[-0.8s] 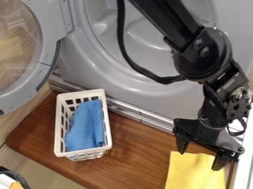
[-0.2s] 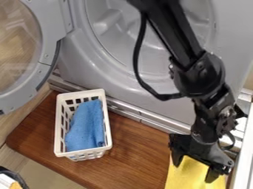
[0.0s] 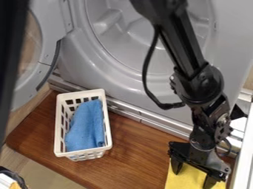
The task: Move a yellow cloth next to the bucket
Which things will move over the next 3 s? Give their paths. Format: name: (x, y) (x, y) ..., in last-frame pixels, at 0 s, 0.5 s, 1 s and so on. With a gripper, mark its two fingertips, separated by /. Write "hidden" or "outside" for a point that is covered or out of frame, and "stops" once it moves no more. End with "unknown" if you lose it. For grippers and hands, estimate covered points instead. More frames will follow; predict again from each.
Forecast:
yellow cloth: (195, 180) (196, 181) (182, 174) (162, 163) (149, 158) (140, 155) (137, 159)
black robot gripper: (176, 174)/(206, 188) (178, 174)/(207, 188) (164, 167)/(192, 179) (144, 158)/(171, 166) (131, 153)/(158, 160) (122, 151)/(150, 156) (122, 149)/(151, 155)

